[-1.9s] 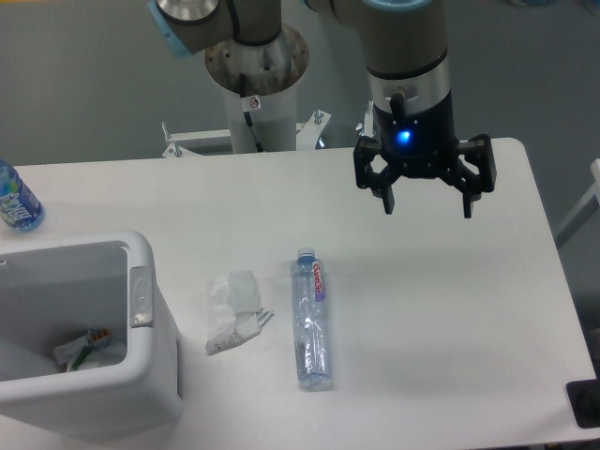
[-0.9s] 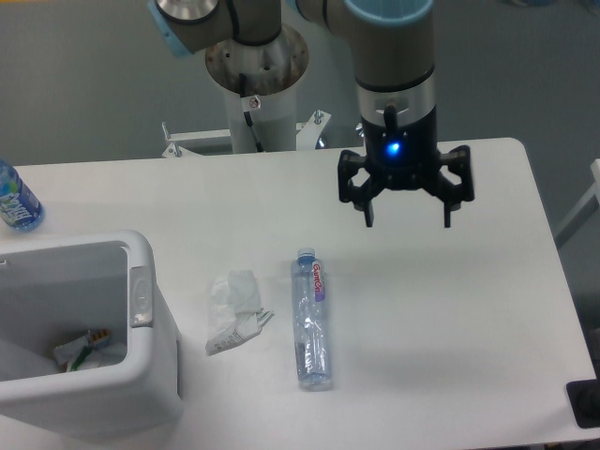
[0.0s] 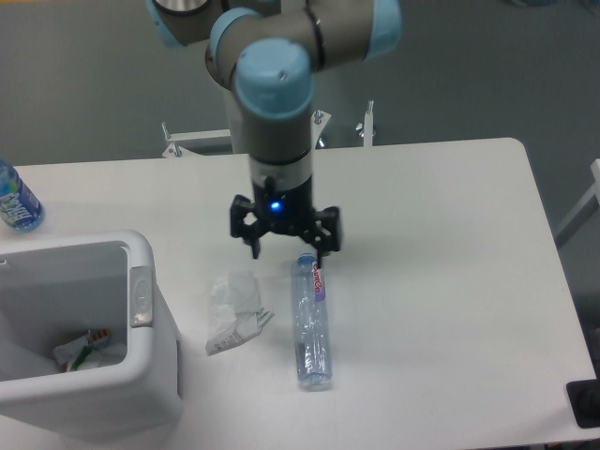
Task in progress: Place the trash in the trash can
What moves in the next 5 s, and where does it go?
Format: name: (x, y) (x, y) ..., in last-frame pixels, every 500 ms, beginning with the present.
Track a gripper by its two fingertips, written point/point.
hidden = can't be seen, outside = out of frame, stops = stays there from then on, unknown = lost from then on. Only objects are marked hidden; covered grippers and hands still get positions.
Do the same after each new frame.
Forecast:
crumpled white plastic wrapper: (236, 312) (236, 312) (236, 312) (235, 311) (233, 310) (243, 308) (280, 302) (323, 294) (307, 283) (200, 286) (91, 297)
gripper: (315, 265)/(258, 257) (274, 278)/(225, 264) (265, 289)/(219, 273) (261, 292)/(236, 284) (249, 289)/(248, 289) (259, 281)/(259, 281) (304, 271)/(304, 271) (350, 252)/(350, 252) (339, 239)/(339, 239) (226, 242)/(226, 242) (127, 261)/(127, 261)

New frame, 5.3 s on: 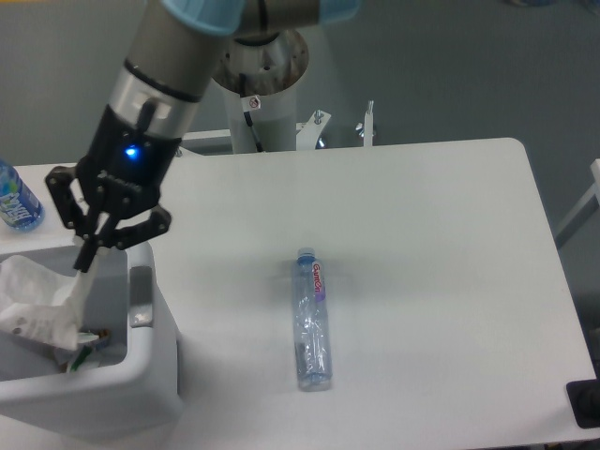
crumpled white plastic wrapper: (39, 304) (36, 309) (57, 327) (79, 345) (89, 352) stops
gripper: (93, 270)/(93, 270) (78, 277)/(66, 272) (124, 280)/(48, 250) (258, 282)/(181, 269) (348, 323)/(279, 326) (371, 352)/(310, 354) (359, 372)/(302, 368) (339, 370)/(287, 366) (339, 369)/(288, 365) (341, 368)/(291, 365) (333, 367)/(296, 365)

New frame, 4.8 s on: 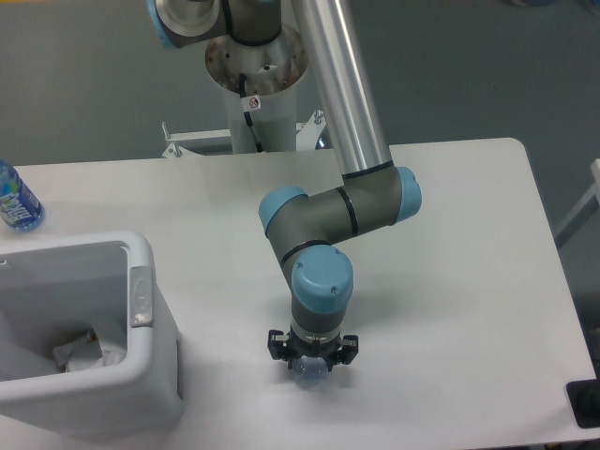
clear plastic bottle with red label: (309, 321) (310, 321) (312, 321) (324, 333) (347, 357) (345, 347) (293, 334) (179, 319) (66, 321) (58, 339) (82, 352)
gripper: (332, 367)/(295, 364) (332, 368)/(298, 365) (334, 370)/(300, 368) (340, 375)/(305, 373) (383, 412)/(339, 414) (394, 393)/(342, 395) (340, 376)/(283, 375) (237, 365)/(172, 358) (70, 369)/(3, 349) (47, 397)/outside (151, 368)/(59, 342)

